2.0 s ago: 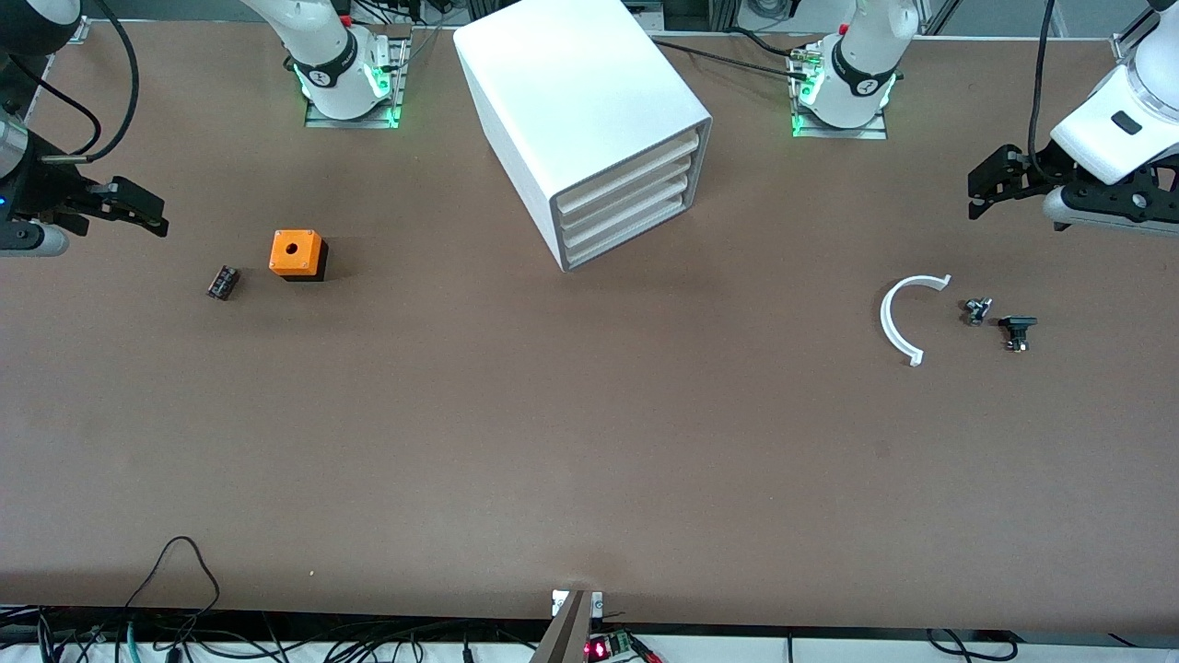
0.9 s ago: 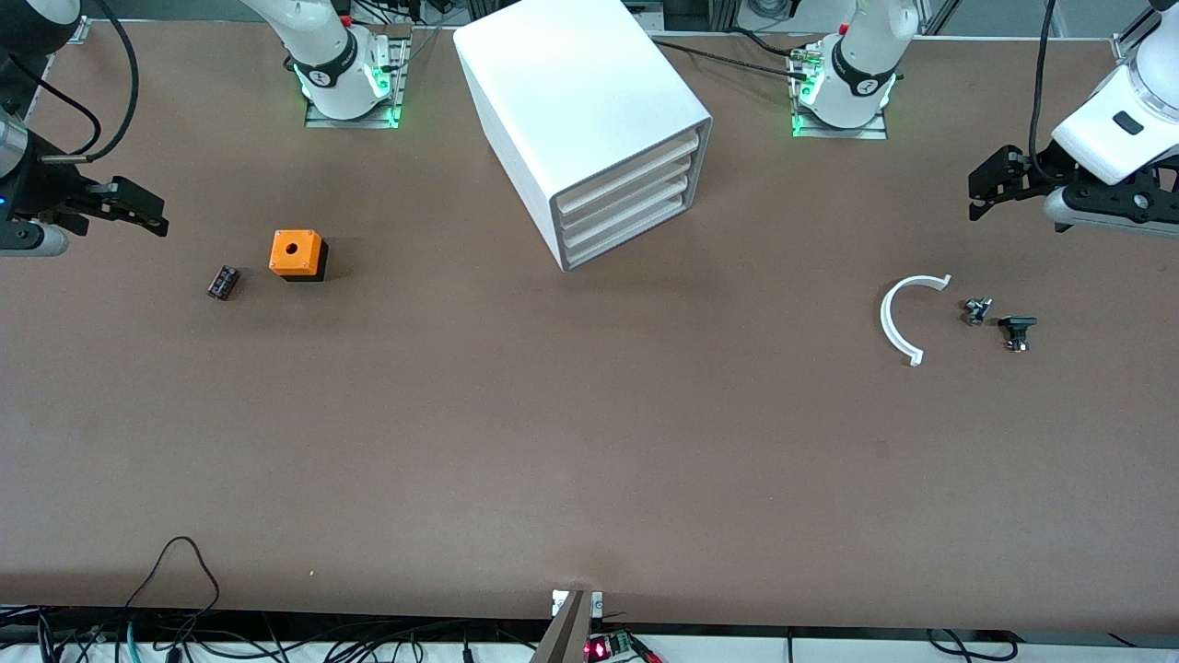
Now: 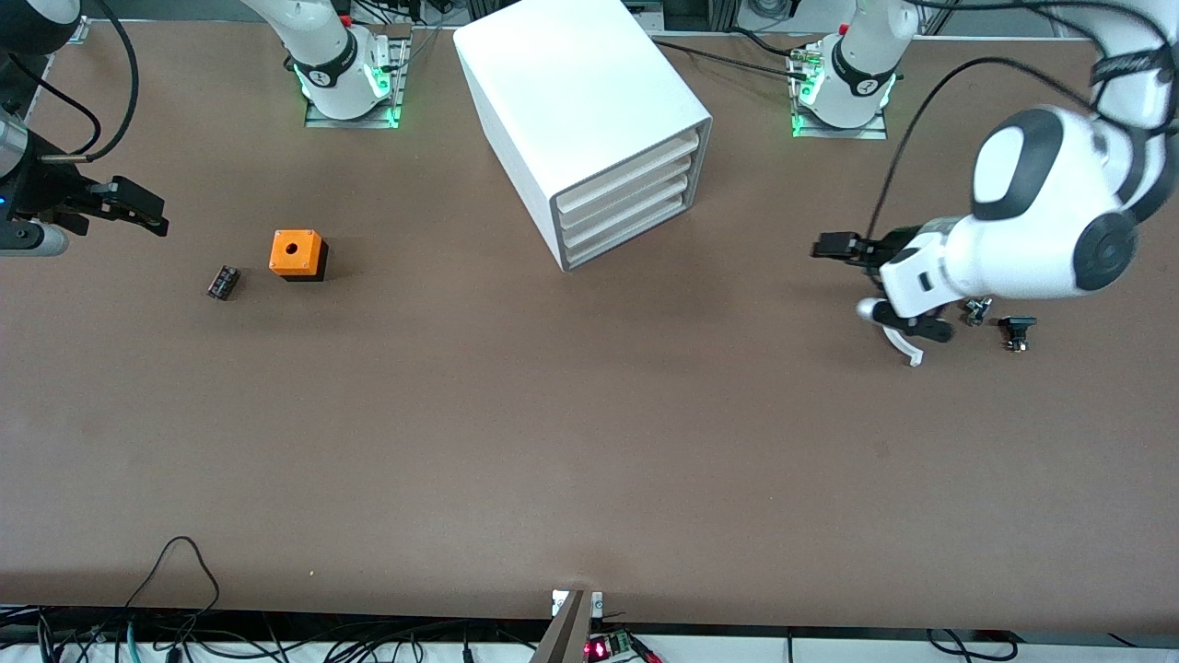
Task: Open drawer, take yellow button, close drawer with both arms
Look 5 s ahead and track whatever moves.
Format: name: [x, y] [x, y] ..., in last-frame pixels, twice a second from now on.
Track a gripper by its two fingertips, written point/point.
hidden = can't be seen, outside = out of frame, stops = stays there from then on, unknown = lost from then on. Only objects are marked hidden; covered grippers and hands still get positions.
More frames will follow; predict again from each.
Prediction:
white drawer: [595, 111] [595, 111] [595, 111] [602, 120] [629, 162] [665, 220] stops
yellow button with black body: hidden hidden hidden hidden [627, 194] [664, 253] stops
robot's left gripper: [817, 250]/[865, 267] [689, 205]/[719, 217] [645, 167]/[674, 179] [641, 155]/[659, 164] [681, 208]/[688, 212] [713, 271]/[723, 274] [790, 303]/[824, 319] [913, 274]/[974, 296] [975, 230]/[1050, 234] stops
robot's right gripper: [88, 228]/[162, 230] [107, 235]/[180, 234] [150, 234]/[222, 228] [207, 250]/[276, 237] [244, 267]/[311, 250] [308, 277]/[371, 254] [385, 254]/[443, 222] [520, 263]/[561, 217] [629, 272]/[649, 216] [665, 274]/[670, 220] [651, 268]/[652, 213]

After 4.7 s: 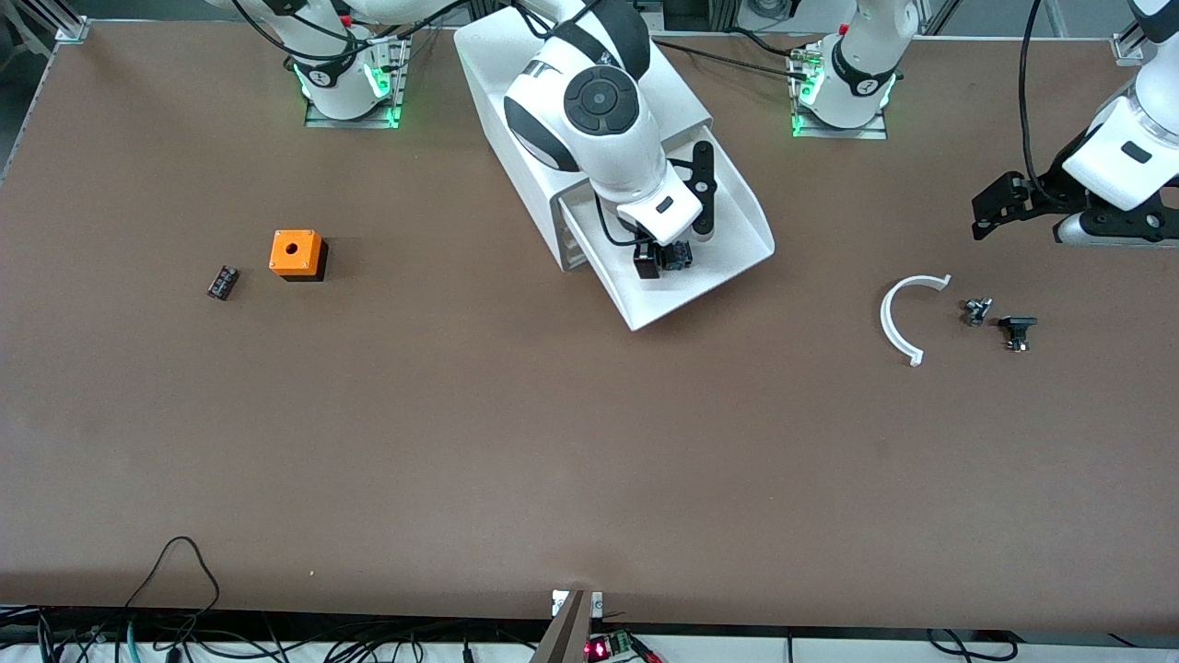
white drawer: [667, 225] [667, 225] [667, 225] [667, 225] [667, 225] [667, 225] [667, 225] [644, 190] [621, 154] [606, 129] [598, 115]
yellow button with black body: [665, 258] [665, 258] [665, 254] [670, 247] [591, 290] [511, 334] [430, 378] [376, 364] [324, 348] [296, 338] [292, 332]
robot's left gripper: [977, 234]/[1051, 236] [977, 234]/[1051, 237] [977, 235]/[1050, 237] [978, 237]/[1053, 239] [978, 237]/[1052, 240] [974, 254]/[1047, 256] [844, 343]/[900, 331] [740, 336]/[789, 321] [670, 257]/[722, 254] [641, 207]/[692, 211] [644, 204]/[694, 208]
robot's right gripper: [656, 269]/[657, 214] [651, 269]/[650, 216] [653, 263]/[652, 229] [658, 256]/[656, 237] [667, 255]/[666, 236] [585, 305]/[592, 284] [415, 373]/[431, 356] [293, 355]/[311, 346] [280, 336]/[296, 328] [282, 328]/[298, 319] [265, 342]/[313, 325]

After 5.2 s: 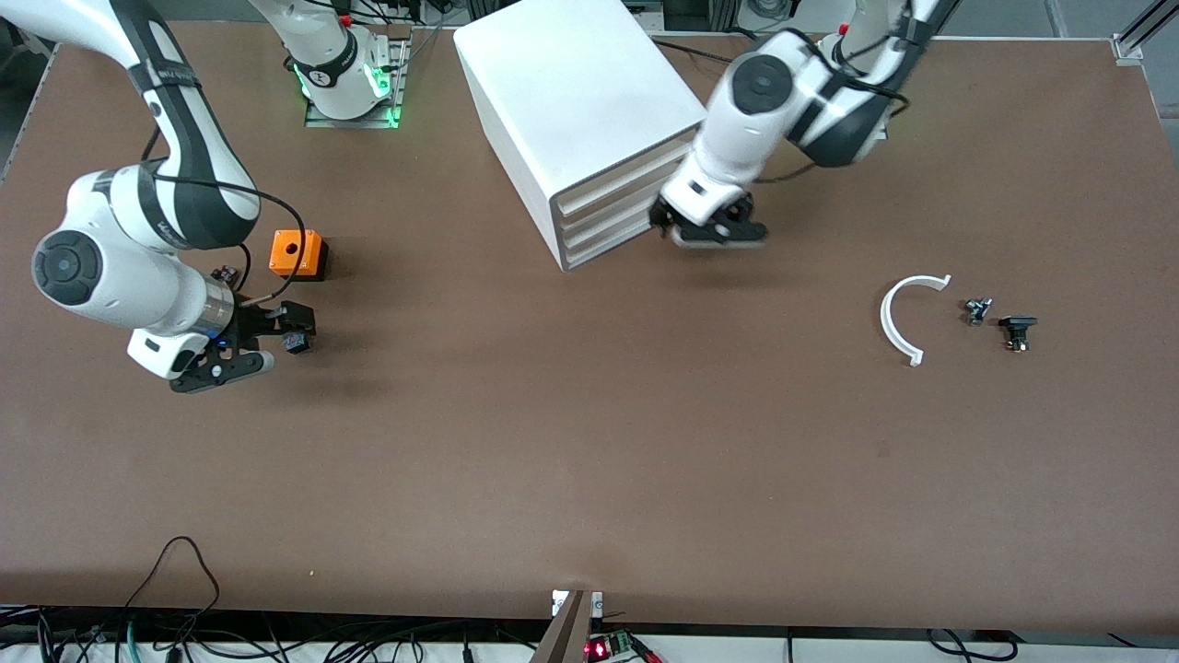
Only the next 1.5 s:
robot's left gripper: [662, 230]/[714, 230] [807, 312]/[865, 311] [954, 237]/[1029, 246] [962, 217]/[1039, 227]
robot's right gripper: [257, 345]/[309, 330] [281, 309]/[345, 307] [112, 287]/[183, 298] [101, 265]/[173, 277]

